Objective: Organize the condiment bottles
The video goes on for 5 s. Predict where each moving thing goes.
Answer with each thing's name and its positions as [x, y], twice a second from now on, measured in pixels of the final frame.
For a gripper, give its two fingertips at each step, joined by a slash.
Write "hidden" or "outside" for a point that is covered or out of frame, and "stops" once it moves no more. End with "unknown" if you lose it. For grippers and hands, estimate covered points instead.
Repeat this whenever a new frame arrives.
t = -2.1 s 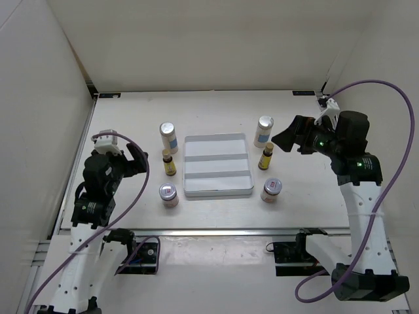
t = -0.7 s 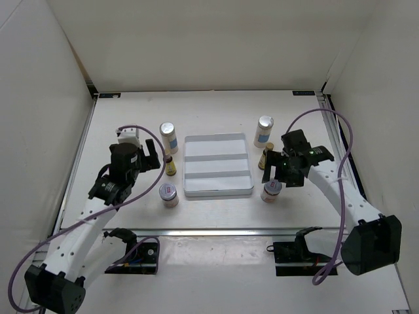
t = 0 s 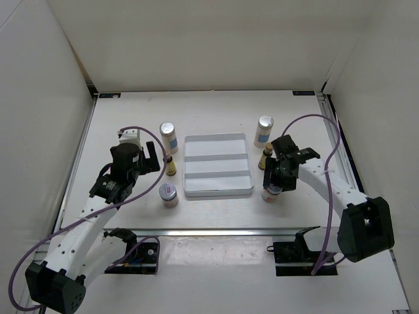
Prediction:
short spice jar with red-marked lid: [271, 190] [249, 167] [246, 177] [243, 178] stops
short spice jar with red-marked lid: [169, 195] [169, 195] [169, 195] [169, 195] [169, 195] [169, 195] [169, 195] [169, 194] [179, 172] [192, 179] [192, 179]
robot's left gripper: [132, 160]/[155, 157] [132, 160]/[155, 157] [132, 160]/[155, 157] [136, 160]/[158, 158] [146, 161]/[167, 160] [160, 179]/[180, 179] [160, 184]/[181, 184] [160, 192]/[176, 191] [169, 168]/[186, 170] [186, 171]/[201, 175] [185, 170]/[203, 174]
robot's right gripper: [265, 187]/[281, 190] [243, 167]/[259, 164] [238, 179]/[253, 175] [232, 180]/[253, 173] [237, 164]/[262, 157] [241, 173]/[265, 165] [242, 174]/[266, 166] [243, 177]/[267, 169] [246, 176]/[270, 169] [249, 176]/[274, 169] [252, 176]/[277, 169]

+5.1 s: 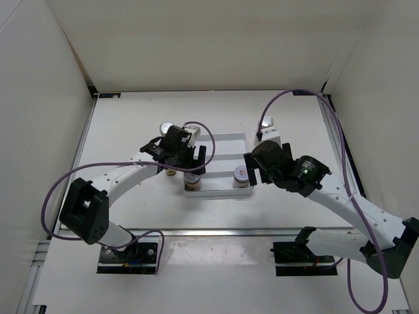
small yellow-label bottle: hidden [266, 156] [266, 156] [267, 155] [257, 147] [243, 148] [240, 155] stops
small yellow-label bottle: [169, 163] [169, 163] [169, 163] [169, 163] [169, 163] [169, 163] [169, 163] [169, 163] [168, 162] [170, 156] [185, 139]
robot's left gripper: [185, 166]/[204, 171] [135, 144]/[160, 147] [124, 158]/[150, 159] [126, 159]/[151, 160] [126, 159]/[151, 160] [127, 159]/[151, 160] [131, 160]/[155, 162] [149, 149]/[172, 152] [156, 153]/[175, 154] [164, 145]/[172, 145] [182, 127]/[189, 128]
robot's right gripper: [254, 173]/[279, 167] [272, 155]/[299, 155] [263, 151]/[285, 150] [266, 153]/[274, 153] [259, 139]/[268, 139] [236, 148]/[244, 146] [234, 155]/[250, 150] [237, 136]/[260, 131] [239, 140]/[263, 135] [242, 139]/[266, 133] [247, 137]/[271, 132]

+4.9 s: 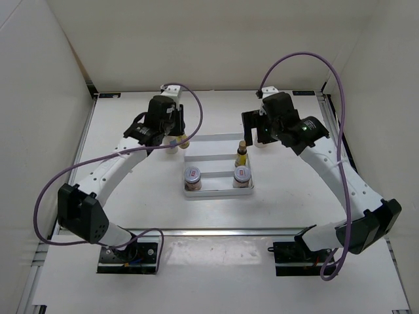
small yellow-label bottle: [182, 136] [193, 149] [195, 155] [190, 161] stops
tall white shaker with blue label: [263, 132] [263, 132] [263, 132] [263, 132] [263, 132] [263, 132] [263, 132] [263, 129] [258, 122] [242, 135] [235, 138]
robot's left gripper: [176, 125]/[184, 125] [191, 138]/[198, 139] [192, 144]/[199, 145] [186, 150]/[200, 153] [173, 125]/[196, 131] [118, 147]/[143, 147] [103, 151]/[130, 147] [104, 151]/[130, 146] [108, 151]/[134, 148] [108, 151]/[134, 149] [112, 152]/[138, 150]
robot's right gripper: [246, 137]/[270, 132] [250, 141]/[274, 135] [250, 143]/[275, 137] [251, 143]/[275, 138] [261, 129]/[286, 127] [257, 119]/[279, 120] [258, 124]/[279, 125] [259, 126]/[272, 127] [248, 111]/[262, 109] [232, 130]/[246, 127] [228, 137]/[246, 133]

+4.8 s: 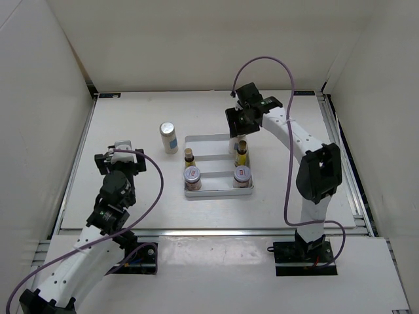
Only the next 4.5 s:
tall white shaker with blue label: [169, 138] [169, 138] [169, 138] [169, 138] [178, 125] [187, 128] [195, 140] stops
robot's left gripper: [109, 152]/[135, 149] [119, 150]/[145, 150] [148, 109]/[170, 111] [163, 126]/[180, 127] [170, 119]/[184, 121] [180, 109]/[194, 111] [191, 126]/[204, 129] [188, 121]/[207, 124] [137, 98]/[164, 102] [118, 160]/[143, 161]
robot's right gripper: [231, 136]/[245, 133] [230, 129]/[251, 124] [241, 122]/[264, 117] [248, 130]/[271, 126] [246, 139]/[268, 135] [246, 140]/[268, 136] [246, 140]/[269, 136] [247, 143]/[270, 139] [251, 143]/[274, 139] [268, 147]/[293, 145]

